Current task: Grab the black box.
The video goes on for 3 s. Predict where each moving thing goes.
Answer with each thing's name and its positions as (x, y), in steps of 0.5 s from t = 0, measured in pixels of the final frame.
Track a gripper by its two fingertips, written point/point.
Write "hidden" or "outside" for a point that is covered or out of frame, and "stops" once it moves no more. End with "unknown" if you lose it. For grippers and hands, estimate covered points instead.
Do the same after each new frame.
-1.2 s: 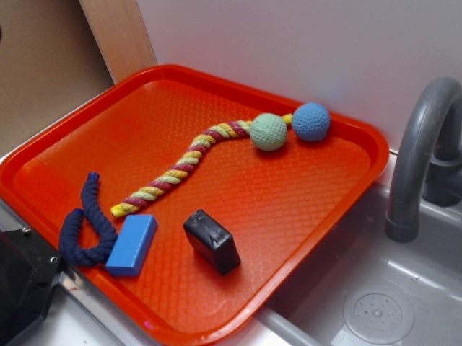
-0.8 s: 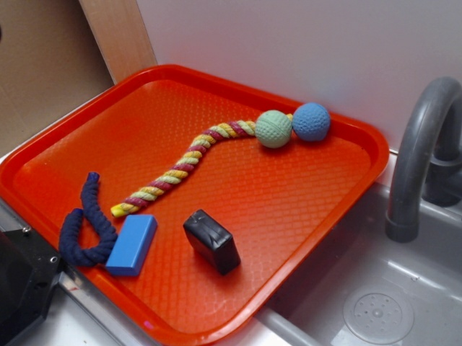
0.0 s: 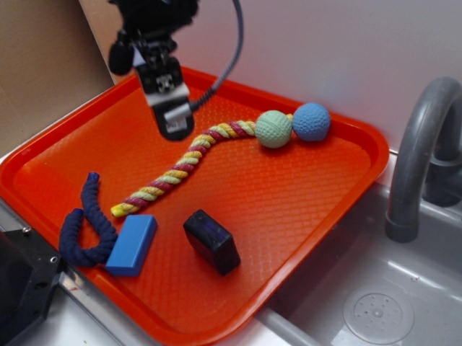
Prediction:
black box: (212, 241) (212, 241) (212, 241) (212, 241) (202, 229) (153, 121) (108, 20)
robot's right gripper: (165, 94)/(181, 125) (214, 114)/(195, 162) (221, 189)/(166, 229) (242, 236)/(180, 269) (229, 232)/(199, 268) (175, 105)/(165, 137) outside

